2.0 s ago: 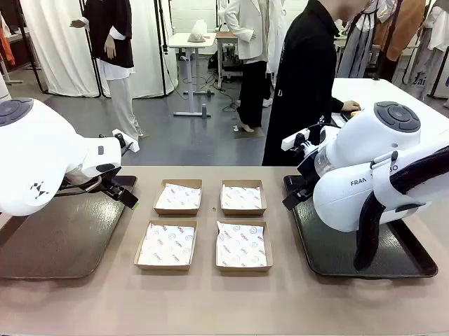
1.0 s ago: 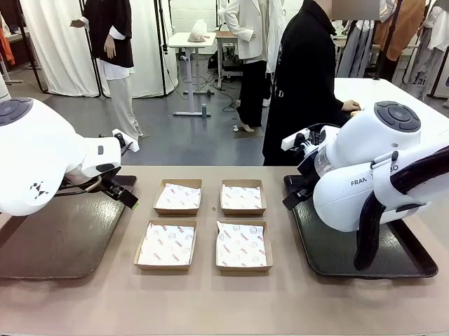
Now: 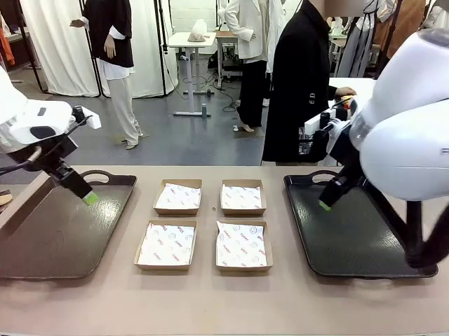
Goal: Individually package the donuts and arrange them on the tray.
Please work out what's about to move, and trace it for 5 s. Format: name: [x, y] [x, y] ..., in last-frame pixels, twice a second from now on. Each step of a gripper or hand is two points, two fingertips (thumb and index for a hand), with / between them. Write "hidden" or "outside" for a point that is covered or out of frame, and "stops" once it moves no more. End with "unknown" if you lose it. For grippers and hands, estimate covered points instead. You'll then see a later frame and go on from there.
red glazed donut: [344, 108] [336, 106] [317, 102] [275, 99] [237, 100] [216, 108] [201, 112] [192, 116] [186, 120] [183, 122] [198, 117]
yellow sprinkled donut: [351, 102] [345, 100] [334, 99] [296, 99] [263, 104] [244, 112] [232, 117] [225, 120] [219, 122] [217, 123] [230, 119]
white-drizzled dark donut: hidden [359, 111] [338, 110] [290, 108] [239, 110] [210, 118] [192, 124] [184, 129] [179, 134] [178, 136] [195, 130]
chocolate sprinkled donut: hidden hidden [357, 106] [311, 107] [265, 113] [240, 124] [226, 130] [220, 133] [215, 136] [215, 138] [230, 132]
small black serving tray: [360, 110] [355, 109] [339, 108] [295, 108] [252, 112] [227, 121] [212, 127] [204, 131] [199, 134] [198, 136] [214, 131]
hand on the left: outside [329, 108]/[327, 114] [312, 107]/[311, 114] [263, 102]/[261, 109] [215, 100]/[211, 106] [188, 106]/[183, 111] [168, 112]/[163, 117] [159, 117]/[153, 122] [152, 122]/[146, 127] [150, 125]/[144, 131] [167, 121]/[160, 127]
hand on the right: [349, 94]/[356, 93] [353, 94]/[361, 93] [352, 97]/[359, 97] [318, 100]/[324, 102] [286, 110]/[293, 114] [270, 121]/[277, 127] [261, 125]/[269, 133] [256, 127]/[264, 134] [251, 129]/[258, 135] [250, 129]/[256, 135] [263, 125]/[269, 130]
robot's left gripper: [95, 201]/[75, 184] [88, 204]/[68, 187] [94, 188]/[78, 188] [54, 135]/[59, 166] [23, 145]/[29, 180] [4, 143]/[10, 179] stops
robot's right gripper: [346, 186]/[322, 206] [358, 185]/[333, 207] [351, 187]/[327, 194] [373, 181]/[364, 162] [412, 205]/[407, 181] [439, 211]/[447, 183] stops

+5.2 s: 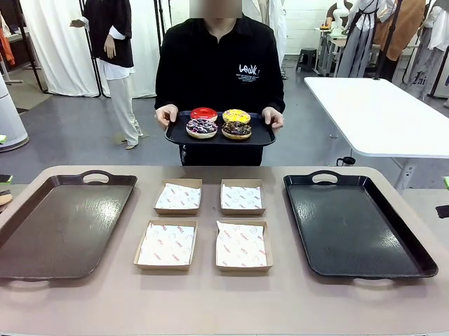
robot's left gripper: [6, 144]/[11, 180] [60, 114]/[50, 144] [127, 137]/[102, 153] [157, 170]/[127, 173] [165, 195]/[136, 193] [166, 193]/[138, 192] [166, 194]/[137, 193] [167, 195]/[139, 193] [168, 192]/[141, 190] [170, 191]/[152, 190] [160, 191]/[157, 191]

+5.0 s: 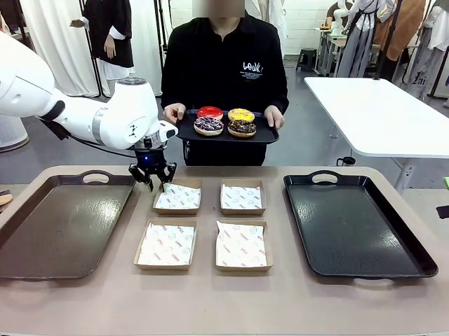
paper-lined cardboard box: [177, 197] [175, 197] [178, 195] [179, 159] [178, 149] [178, 148] [178, 149] [179, 149] [179, 150] [179, 150] [175, 148]
red glazed donut: [210, 113] [211, 114] [211, 114] [212, 116] [212, 118] [206, 108] [199, 118] [191, 133] [183, 149] [183, 149] [180, 147]
yellow sprinkled donut: [241, 116] [243, 116] [243, 116] [243, 118] [243, 119] [243, 120] [242, 120] [241, 121] [241, 122] [232, 124] [225, 127]
white-drizzled dark donut: [208, 126] [210, 127] [210, 127] [210, 131] [210, 133] [210, 134] [210, 135] [210, 136] [210, 137] [200, 138] [193, 138]
chocolate sprinkled donut: [242, 128] [243, 129] [243, 129] [243, 132] [243, 134] [243, 135] [243, 136] [242, 136] [242, 137] [232, 138] [224, 140]
small black serving tray: [227, 127] [228, 127] [228, 127] [228, 129] [229, 131] [229, 132] [229, 133] [228, 134] [228, 134] [218, 136] [209, 138]
hand on the left: [180, 118]/[175, 123] [182, 119]/[176, 124] [181, 119]/[176, 124] [182, 105]/[174, 114] [203, 116]/[216, 118] [200, 113]/[217, 109] [197, 112]/[206, 109] [195, 112]/[195, 113] [193, 113]/[183, 117] outside outside
hand on the right: [272, 125]/[277, 128] [273, 126]/[279, 129] [274, 125]/[279, 129] [274, 127]/[279, 130] [275, 129]/[280, 131] [274, 129]/[279, 132] [274, 130]/[279, 132] [273, 130]/[278, 132] [273, 130]/[278, 132] [264, 132]/[269, 135] [256, 134]/[262, 138]
robot's left gripper: [160, 191]/[157, 191] [160, 191]/[159, 191] [161, 188]/[160, 188] [160, 152]/[160, 152] [159, 137]/[159, 137] stops

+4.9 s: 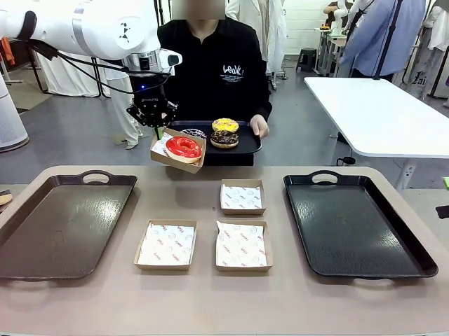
paper-lined cardboard box: [179, 150] [143, 145] [102, 155] [87, 162] [86, 164] [85, 165] [82, 169] [79, 178] stops
red glazed donut: [183, 149] [149, 144] [109, 154] [94, 162] [94, 164] [93, 165] [91, 169] [87, 178] stops
yellow sprinkled donut: [225, 126] [224, 127] [229, 124] [233, 121] stops
white-drizzled dark donut: [193, 138] [191, 138] [196, 134] [200, 130] stops
chocolate sprinkled donut: [224, 139] [224, 139] [229, 136] [232, 132] [234, 130] stops
small black serving tray: [210, 138] [209, 138] [214, 134] [218, 131] stops
hand on the left: outside [162, 130]/[157, 133] [166, 129]/[161, 133] [171, 125]/[167, 130] [173, 122]/[169, 126] [174, 120]/[170, 123] [172, 120]/[168, 125] stops
hand on the right: [257, 134]/[262, 137] [256, 134]/[262, 137] [261, 131]/[266, 135] [265, 128]/[270, 134] [266, 127]/[271, 133] [267, 125]/[271, 131] [264, 124]/[269, 131] [263, 123]/[268, 129] outside outside outside
robot's left gripper: [159, 138]/[159, 138] [131, 129]/[131, 129] [80, 144]/[80, 144] [70, 153]/[70, 153] [71, 152]/[70, 152] [71, 152]/[70, 152] [68, 156]/[68, 156] [65, 168]/[65, 168] stops
robot's right gripper: [439, 214]/[445, 186] [400, 170]/[388, 142] [343, 159]/[319, 139] [315, 166]/[289, 151] [316, 165]/[290, 150] [316, 165]/[290, 150] [308, 167]/[281, 153] [289, 168]/[259, 161] [276, 179]/[248, 174] [275, 184]/[246, 180] [276, 185]/[247, 180]

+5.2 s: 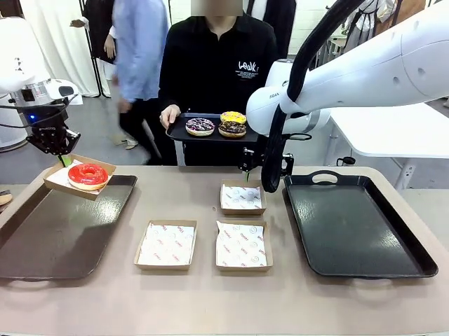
paper-lined cardboard box: [80, 176] [85, 182] [90, 186] [96, 190] [99, 190] stops
paper-lined cardboard box: [243, 197] [243, 197] [243, 197] [243, 197] [243, 197] [243, 197] [243, 197] [243, 197] [243, 197] [243, 197] [244, 181]
red glazed donut: [88, 176] [92, 181] [97, 186] [102, 189] [105, 189] stops
robot's left gripper: [66, 165]/[66, 165] [70, 171]/[70, 171] [76, 176]/[76, 176] [80, 180]/[80, 180] [85, 181]/[85, 181] [89, 181]/[88, 181] [90, 181]/[86, 181] [94, 179]/[81, 179] [98, 178]/[76, 177] [100, 176]/[73, 175] [90, 161]/[62, 168]
robot's right gripper: [275, 186]/[247, 182] [277, 192]/[249, 191] [280, 197]/[252, 196] [277, 195]/[249, 193] [276, 195]/[248, 193] [276, 196]/[248, 195] [274, 197]/[250, 196] [264, 199]/[260, 199] [263, 199]/[260, 199] [262, 198]/[261, 198] [264, 184]/[263, 184]

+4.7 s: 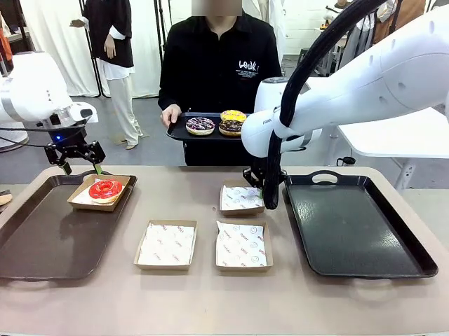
paper-lined cardboard box: [243, 197] [246, 171] [248, 151] [246, 145] [245, 143] [245, 143] [245, 143] [245, 144] [245, 144] [247, 144] [272, 135]
yellow sprinkled donut: [234, 117] [232, 116] [231, 113] [231, 112] [230, 111] [227, 100] [235, 121] [241, 141] [241, 142] [243, 141] [267, 134]
white-drizzled dark donut: [200, 126] [199, 124] [198, 123] [197, 123] [197, 125] [199, 125] [202, 127] [202, 128] [198, 129] [191, 130] [184, 129]
chocolate sprinkled donut: [232, 127] [231, 126] [230, 125] [229, 124] [230, 125] [230, 126] hidden [233, 127] [230, 128] [223, 130] [217, 129]
small black serving tray: [217, 127] [216, 125] [215, 124] [214, 123] [215, 125] [216, 125] [218, 126] [219, 128] [215, 129] [208, 130] [201, 130]
hand on the left: [173, 122]/[168, 126] [173, 119]/[167, 124] [178, 111]/[171, 118] [208, 95]/[203, 104] [228, 114]/[243, 115] [226, 105]/[240, 103] [230, 128]/[242, 127] [224, 141]/[235, 140] [172, 132]/[173, 140] [161, 127]/[156, 132] [154, 127]/[150, 132]
hand on the right: outside outside [265, 124]/[269, 128] outside outside outside outside outside outside [255, 124]/[260, 128] [250, 125]/[255, 128]
robot's left gripper: [98, 174]/[71, 174] [74, 148]/[50, 161] outside outside outside outside outside outside outside outside [18, 139]/outside
robot's right gripper: [262, 197]/[262, 197] [268, 170]/[267, 170] [272, 148]/[272, 148] [269, 142]/[269, 142] [269, 140]/[268, 140] [269, 140]/[268, 140] [269, 140]/[268, 140] [269, 140]/[268, 140] [269, 140]/[268, 140] [270, 139]/[269, 139] [317, 130]/[317, 130]

